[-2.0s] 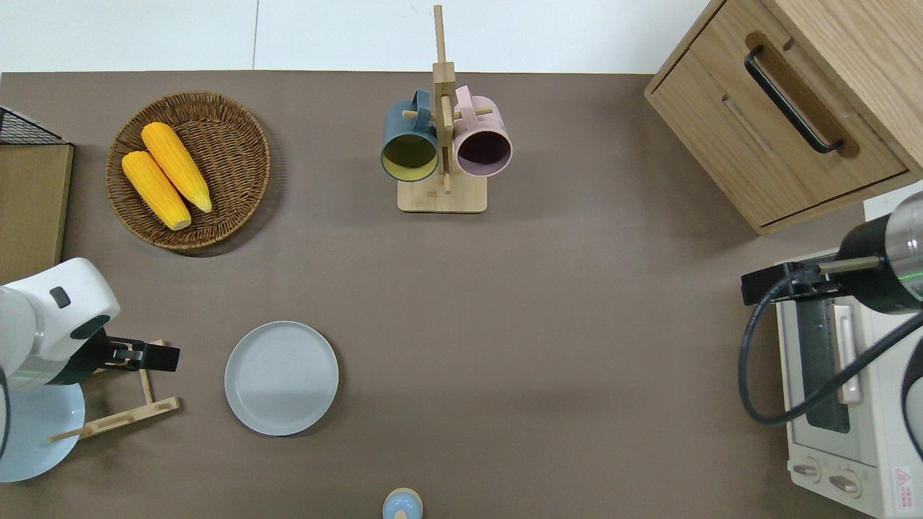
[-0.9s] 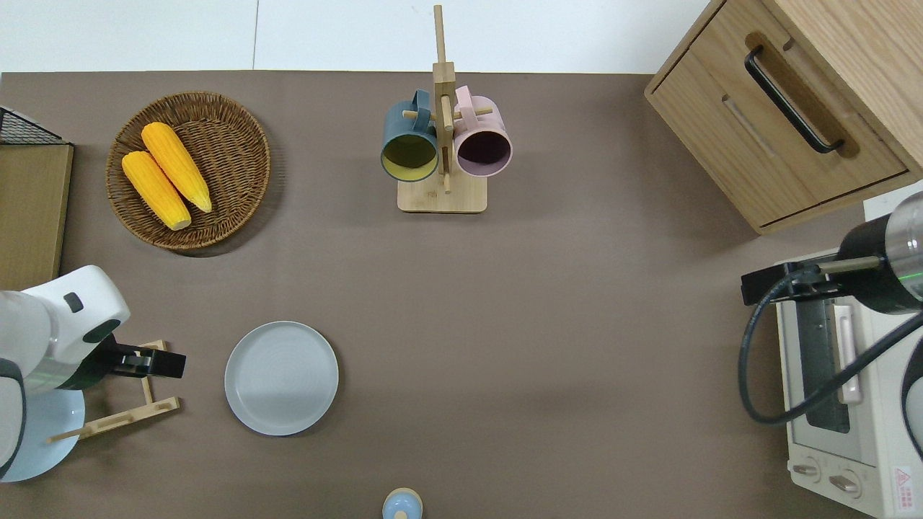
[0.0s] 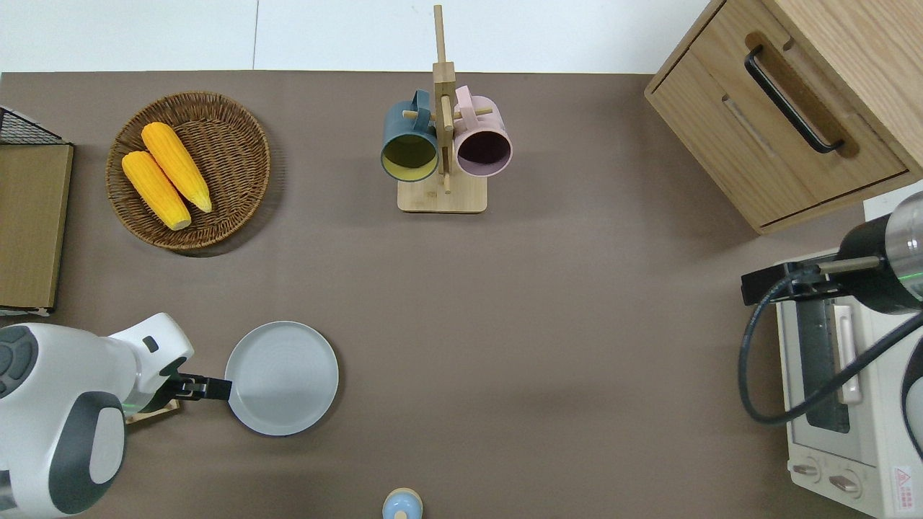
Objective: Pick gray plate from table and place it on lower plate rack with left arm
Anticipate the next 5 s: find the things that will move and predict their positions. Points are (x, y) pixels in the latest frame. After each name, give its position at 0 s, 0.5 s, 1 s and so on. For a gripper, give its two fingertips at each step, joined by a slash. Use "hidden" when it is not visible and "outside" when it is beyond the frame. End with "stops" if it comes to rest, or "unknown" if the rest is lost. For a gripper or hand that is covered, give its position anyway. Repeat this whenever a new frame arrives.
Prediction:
gray plate: (281, 378) (281, 378) (281, 378) (284, 380) (287, 382) (291, 385) (291, 386) (288, 384) (282, 378) (269, 374) (244, 371)
robot's left gripper: (224, 393)/(169, 390) (245, 395)/(194, 392) (252, 391)/(203, 388) (253, 390)/(208, 386) (245, 386)/(238, 385) (247, 385)/(242, 384) (245, 386)/(240, 385) (237, 383)/(235, 382) (227, 378)/(224, 378) (213, 377)/(211, 377) (187, 374)/(185, 374)

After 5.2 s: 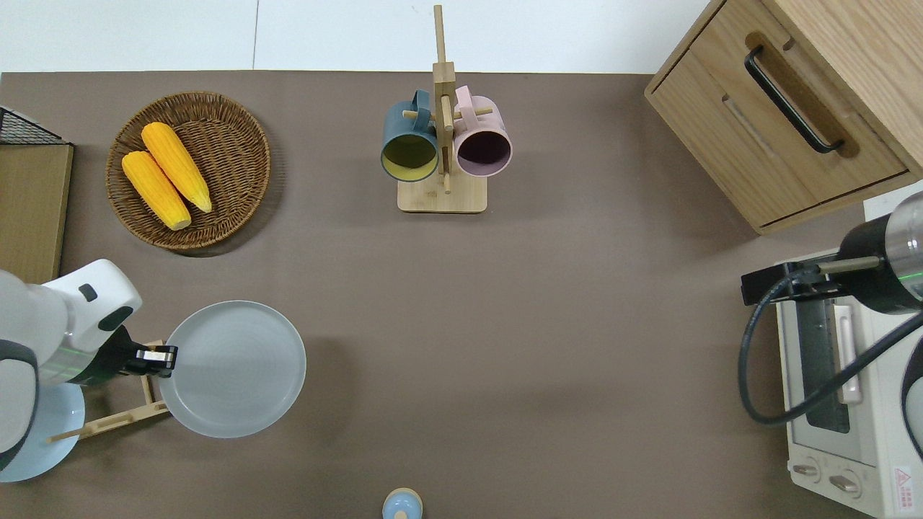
gray plate: (232, 369) (178, 370) (128, 391) (98, 396) (68, 401) (58, 401) (57, 400) (70, 397) (88, 394) (95, 392) (99, 389)
robot's left gripper: (170, 372)/(168, 372) (110, 374)/(108, 374) (52, 396)/(49, 396) (5, 419)/(1, 419) outside outside outside outside (16, 423)/(12, 424) (36, 424)/(33, 425) (46, 424)/(43, 425)

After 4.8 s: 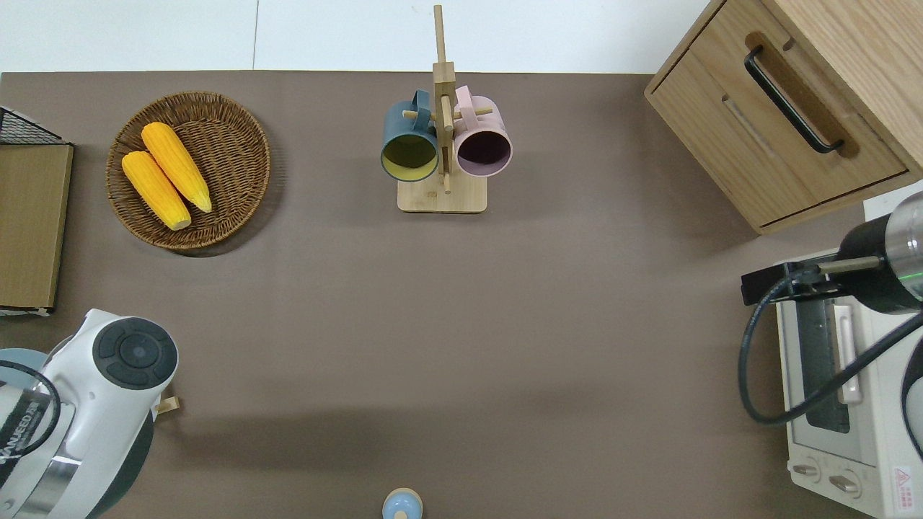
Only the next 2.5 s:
robot's left gripper: (41, 424)/(38, 426) (46, 423)/(43, 424) (65, 417)/(34, 430) (91, 403)/(14, 435) (100, 388)/(23, 414) (140, 350)/(59, 366)

